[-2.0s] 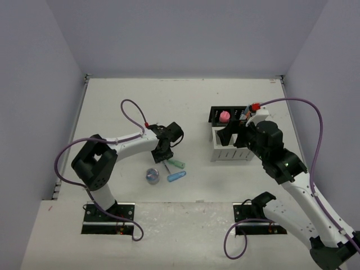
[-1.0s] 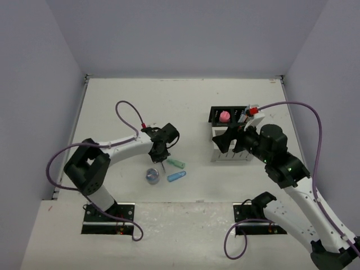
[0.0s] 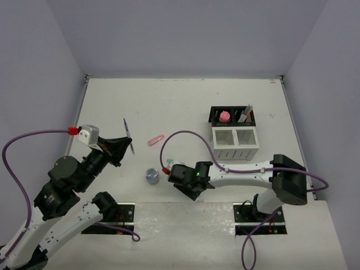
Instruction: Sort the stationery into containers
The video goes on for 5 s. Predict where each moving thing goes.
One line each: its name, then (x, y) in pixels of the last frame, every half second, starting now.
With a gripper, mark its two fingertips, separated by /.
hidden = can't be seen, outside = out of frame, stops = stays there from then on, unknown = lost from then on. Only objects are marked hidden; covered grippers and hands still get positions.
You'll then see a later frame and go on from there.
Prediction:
slim grey pen: (129, 136) (131, 139) (130, 139) (130, 140) (131, 140) (131, 140) (132, 140) (132, 140) (133, 140) (158, 144) (177, 153)
clear pen cap: (200, 201) (200, 201) (200, 201) (200, 201) (200, 201) (200, 201) (200, 201) (201, 201) (199, 193) (201, 153) (195, 136)
robot's left gripper: (130, 137)/(130, 137) (132, 140)/(133, 140) (132, 140)/(132, 141) (131, 141)/(132, 141) (132, 141)/(132, 141) (132, 141)/(133, 141) (133, 141)/(133, 141) (133, 141)/(133, 141) (133, 141)/(134, 141) (152, 140)/(152, 140) (180, 154)/(180, 154)
robot's right gripper: (193, 195)/(197, 187) (195, 202)/(199, 195) (196, 203)/(200, 197) (196, 203)/(200, 197) (197, 202)/(201, 196) (197, 201)/(201, 195) (198, 200)/(202, 194) (199, 200)/(202, 196) (199, 191)/(199, 191) (195, 146)/(195, 146) (199, 131)/(199, 131)

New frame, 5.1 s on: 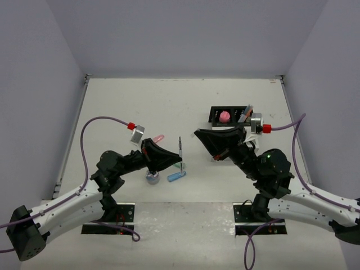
clear pen cap: (193, 134) (187, 136) (185, 137) (186, 138) (185, 139) (183, 140) (182, 141) (179, 142) (177, 136) (180, 136) (180, 135)
robot's right gripper: (196, 130)/(196, 130) (188, 134)/(188, 133) (184, 137)/(184, 137) (187, 137)/(187, 137) (186, 137)/(186, 137) (183, 139)/(183, 138) (182, 139)/(182, 139) (179, 141)/(179, 141) (175, 152)/(180, 145) (176, 148)/(177, 147) (176, 145)/(176, 145)

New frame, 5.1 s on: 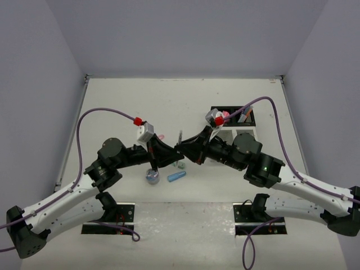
slim grey pen: (179, 149) (179, 150) (180, 151) (180, 151) (178, 151) (176, 150) (174, 152) (177, 152) (206, 133) (234, 115) (244, 115)
robot's left gripper: (184, 154)/(184, 155) (184, 157)/(184, 158) (185, 158)/(185, 158) (184, 158)/(185, 159) (184, 155)/(185, 156) (180, 153)/(180, 154) (179, 154)/(179, 155) (176, 138)/(180, 144) (149, 113)/(169, 121) (134, 127)/(155, 133) (134, 134)/(155, 140)
robot's right gripper: (175, 146)/(176, 144) (176, 137)/(184, 128) (176, 138)/(179, 135) (176, 138)/(177, 137) (171, 136)/(172, 135) (171, 138)/(171, 137) (174, 142)/(175, 142) (185, 142)/(185, 142) (212, 121)/(212, 121) (263, 102)/(264, 102) (247, 105)/(252, 107)

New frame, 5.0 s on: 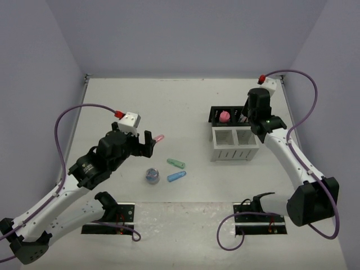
green highlighter: (176, 163) (176, 163) (176, 163) (176, 163) (177, 162) (177, 155) hidden hidden (223, 141) (223, 141) hidden
robot's left gripper: (134, 134)/(155, 140) (133, 135)/(154, 140) (113, 133)/(136, 131) (116, 135)/(139, 134) (117, 135)/(139, 134) (117, 134)/(139, 134) (118, 134)/(140, 135) (118, 134)/(141, 135) (122, 135)/(145, 136) (147, 135)/(165, 139) (144, 137)/(158, 142)
robot's right gripper: (249, 106)/(251, 106) (230, 107)/(247, 109) (176, 152)/(190, 141) (171, 164)/(179, 155) (173, 162)/(176, 159) (173, 148)/(177, 145) (216, 117)/(221, 117) (218, 125)/(223, 125) (218, 125)/(232, 126) (212, 128)/(229, 125) (209, 135)/(224, 129)

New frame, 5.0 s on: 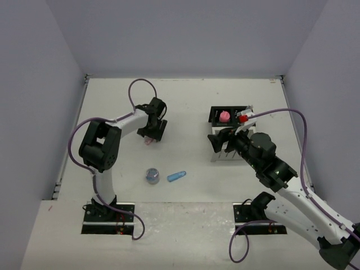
pink highlighter: (152, 139) (154, 139) (170, 142) (190, 150) (194, 149) (212, 141) (228, 140) hidden hidden hidden hidden
blue highlighter: (177, 176) (177, 176) (177, 176) (177, 176) (177, 176) (177, 176) (177, 176) (177, 176) (177, 176) (177, 175) (180, 167)
robot's left gripper: (145, 138)/(157, 142) (152, 142)/(154, 142) (187, 136)/(188, 137) (191, 156)/(191, 158) (193, 154)/(192, 160) (173, 130)/(188, 138) (166, 138)/(183, 146) (176, 154)/(191, 165) (174, 174)/(183, 184) (175, 176)/(178, 178) (180, 159)/(183, 161)
robot's right gripper: (209, 135)/(225, 129) (208, 136)/(223, 129) (194, 144)/(203, 135) (195, 150)/(198, 142) (190, 149)/(190, 149) (224, 129)/(225, 128) (229, 133)/(230, 134) (219, 133)/(237, 135) (224, 130)/(242, 132) (220, 132)/(239, 132) (206, 139)/(222, 136)

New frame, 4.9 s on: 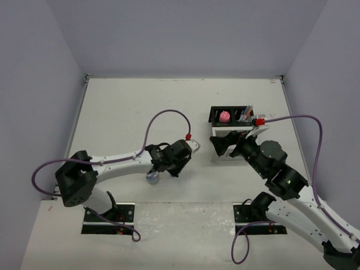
blue highlighter: (177, 171) (187, 156) (193, 150) (210, 140) hidden (224, 141) (224, 141) (224, 141) hidden hidden hidden
clear jar of paper clips: (152, 176) (152, 176) (152, 176) (152, 176) (152, 176) (152, 176) hidden hidden (175, 159) (182, 160) (183, 160)
robot's left gripper: (177, 169)/(179, 171) (186, 151)/(189, 153) (189, 150)/(192, 153) (165, 139)/(184, 148) (153, 144)/(174, 151) (144, 159)/(166, 160) (142, 173)/(161, 172) (146, 175)/(158, 175) (172, 158)/(177, 161) (180, 156)/(180, 164) (182, 156)/(183, 164)
robot's right gripper: (211, 137)/(228, 133) (191, 146)/(202, 145) (188, 145)/(190, 145) (218, 130)/(220, 130) (230, 126)/(233, 127) (226, 122)/(243, 125) (227, 124)/(243, 127) (225, 127)/(243, 128) (193, 160)/(199, 146) (192, 175)/(185, 162) (187, 166)/(186, 157)

